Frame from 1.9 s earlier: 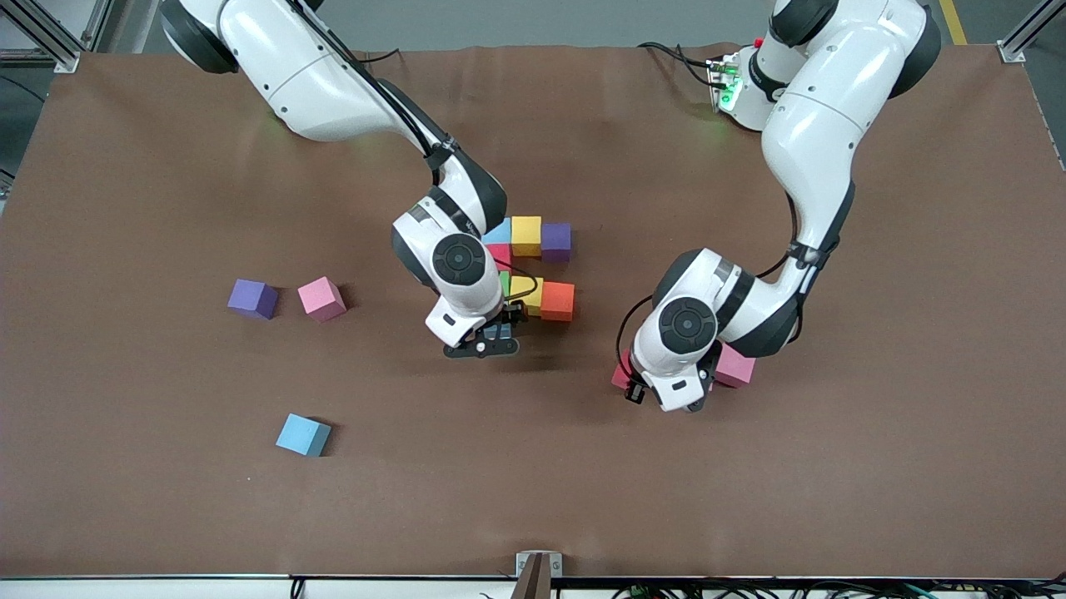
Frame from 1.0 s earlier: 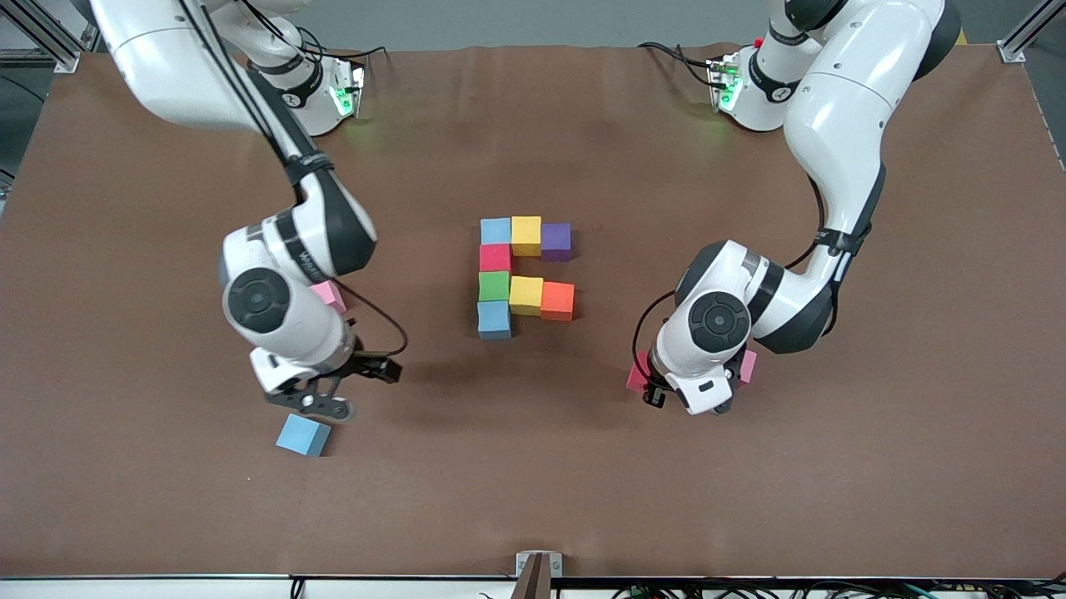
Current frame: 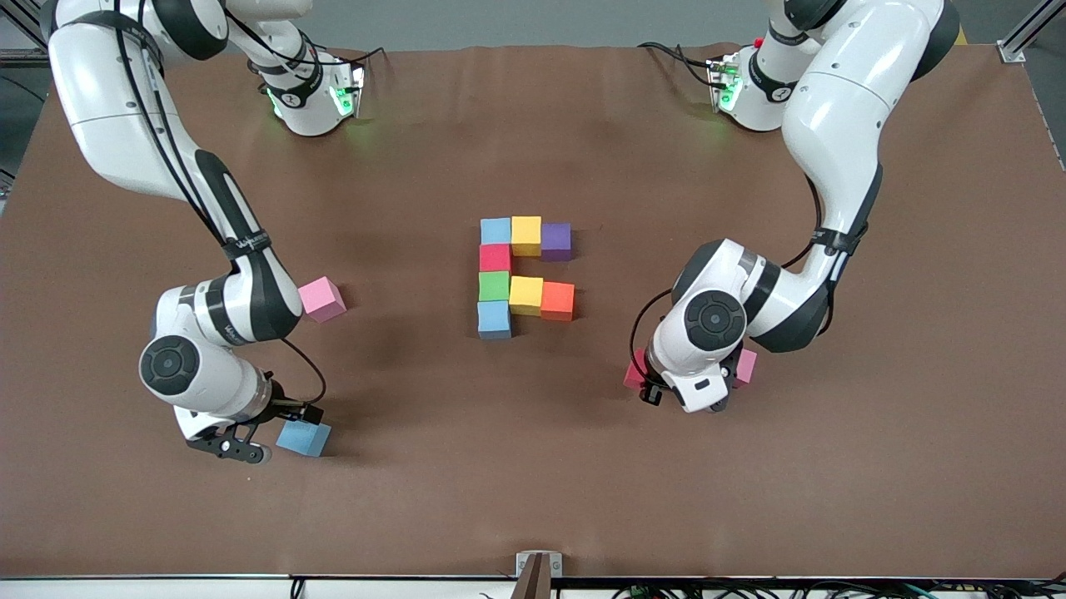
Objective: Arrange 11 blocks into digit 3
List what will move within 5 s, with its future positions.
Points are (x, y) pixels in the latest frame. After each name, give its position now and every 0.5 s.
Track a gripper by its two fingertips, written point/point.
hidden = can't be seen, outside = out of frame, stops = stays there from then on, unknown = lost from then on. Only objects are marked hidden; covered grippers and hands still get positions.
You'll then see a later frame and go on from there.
light blue cube: (303, 436) (303, 436) (303, 436) (304, 436) (307, 435) (324, 427) (374, 410) (435, 394) (480, 375) (494, 363) (495, 359)
robot's right gripper: (268, 409)/(312, 420) (270, 423)/(313, 435) (274, 431)/(315, 443) (279, 433)/(317, 444) (286, 435)/(313, 443) (306, 430)/(334, 433) (362, 414)/(390, 413) (425, 397)/(453, 395) (474, 373)/(501, 371) (478, 370)/(505, 368) (479, 366)/(506, 364)

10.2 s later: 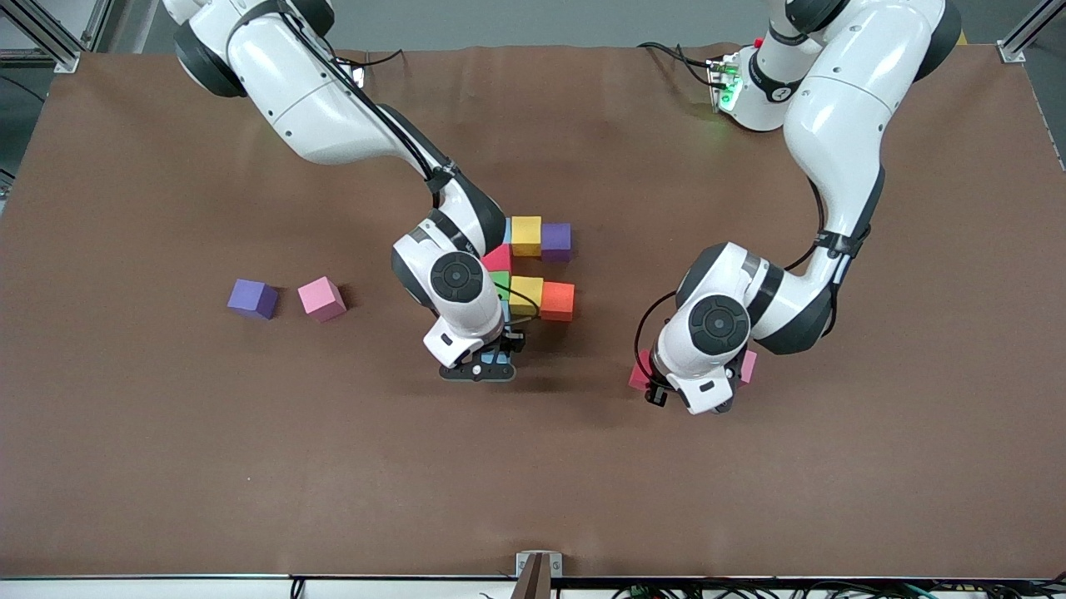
red cube: (648, 373) (648, 373) (648, 373) (648, 373) (646, 371) (628, 364) (598, 369) (567, 374) (541, 359) (531, 351) (529, 351)
robot's left gripper: (651, 385)/(659, 360) (651, 385)/(659, 360) (652, 385)/(659, 361) (652, 385)/(659, 361) (651, 385)/(659, 360) (633, 377)/(639, 351) (602, 382)/(602, 356) (573, 385)/(568, 360) (545, 367)/(542, 342) (534, 360)/(532, 336) (533, 360)/(531, 337)
robot's right gripper: (480, 353)/(506, 353) (480, 353)/(506, 353) (480, 353)/(506, 352) (471, 352)/(514, 351) (472, 354)/(517, 353) (407, 363)/(457, 361) (255, 360)/(308, 366) (168, 347)/(219, 358) (118, 339)/(174, 349) (115, 330)/(171, 339) (116, 330)/(172, 339)

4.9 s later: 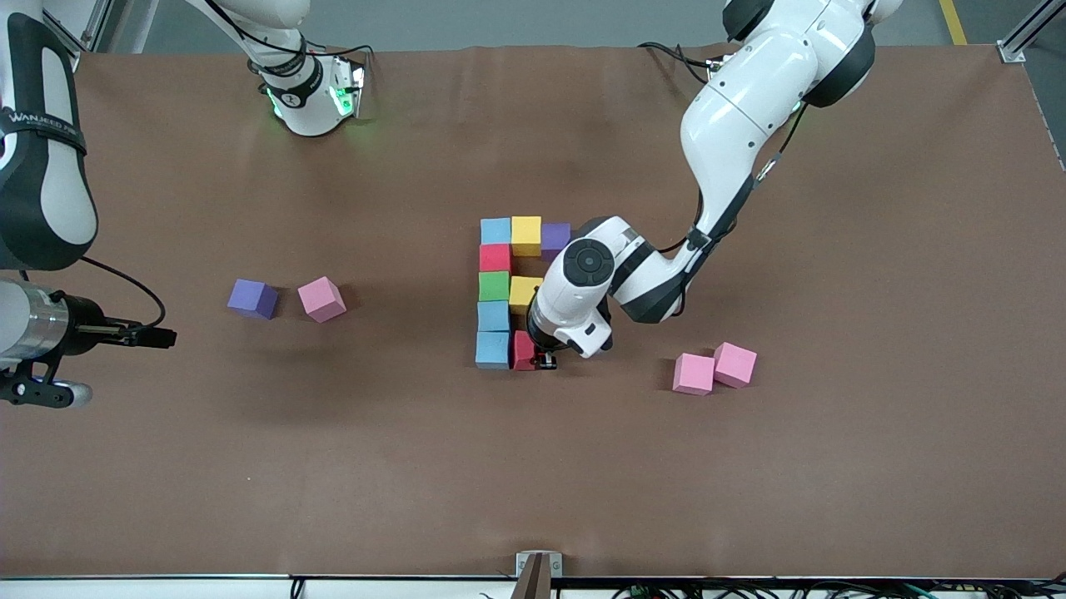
robot's left gripper: (534, 360)/(532, 337) (532, 362)/(530, 339) (535, 370)/(533, 333) (534, 377)/(530, 334) (539, 372)/(536, 329) (572, 377)/(573, 332) (641, 379)/(645, 332) (697, 385)/(699, 339) (707, 393)/(709, 348) (700, 395)/(702, 351) (692, 393)/(695, 350)
robot's right gripper: (116, 330)/(172, 339) (118, 330)/(174, 339) (119, 329)/(175, 338) (120, 329)/(176, 338) (120, 329)/(176, 338) (126, 325)/(183, 332) (116, 310)/(174, 319) (111, 309)/(168, 319) (115, 309)/(173, 318) (97, 296)/(156, 304) (69, 273)/(132, 281)

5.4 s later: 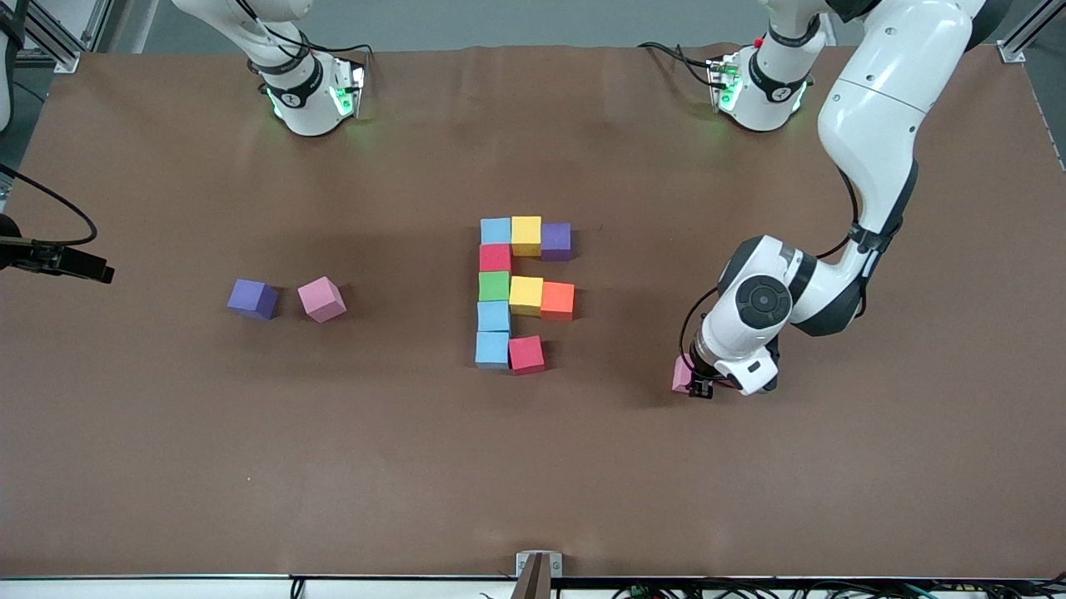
pink cube: (691, 374) (656, 368) (613, 368) (579, 369) (563, 356) stops
robot's left gripper: (691, 386)/(692, 359) (667, 382)/(668, 357) (612, 376)/(611, 351) (578, 378)/(576, 352) (559, 363)/(558, 339) (555, 363)/(554, 338) (553, 362)/(552, 338) (553, 362)/(551, 338) (557, 370)/(555, 328) (554, 375)/(552, 332) (563, 362)/(565, 316)
robot's right gripper: (44, 266)/(109, 276) (38, 268)/(103, 277) (45, 257)/(109, 266) (38, 238)/(103, 248) (42, 234)/(107, 243) (33, 214)/(99, 223) (34, 218)/(100, 227) (36, 214)/(102, 223) (32, 209)/(98, 218) (34, 189)/(104, 195) (26, 168)/(98, 174)

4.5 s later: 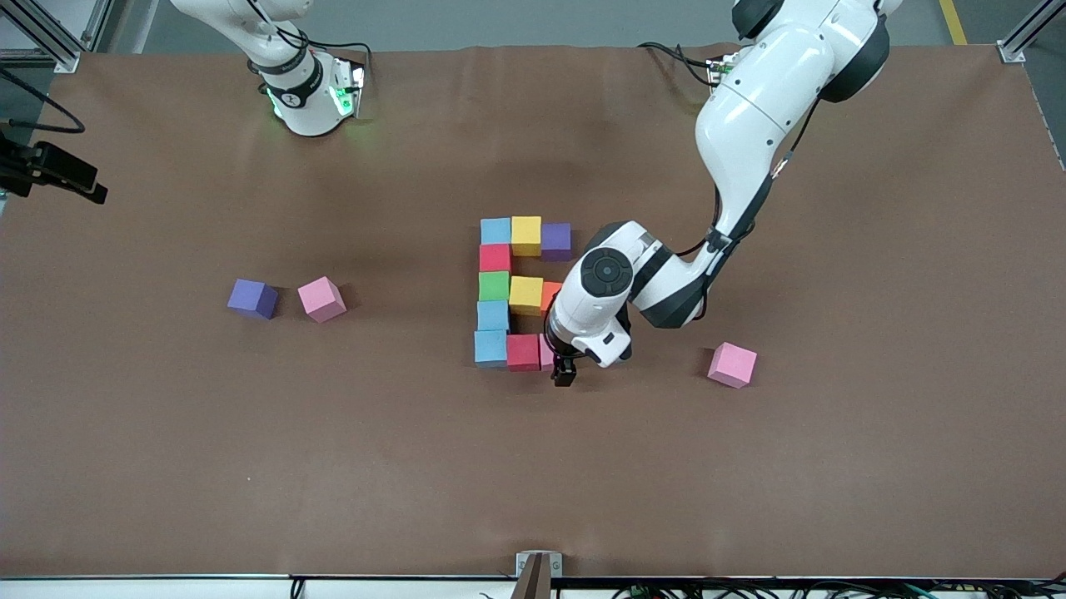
robot's left gripper: (554, 375)/(552, 332) (561, 363)/(562, 317) (643, 360)/(665, 315) (732, 324)/(777, 299) (832, 286)/(890, 277) (922, 257)/(988, 254) (985, 246)/(1061, 245) (1011, 232)/outside (1006, 231)/outside (1001, 232)/outside (981, 231)/(1060, 234)
robot's right gripper: (33, 191)/(103, 197) (25, 168)/(98, 174) (27, 149)/(100, 154) (26, 149)/(99, 154) (33, 158)/(107, 162) stops

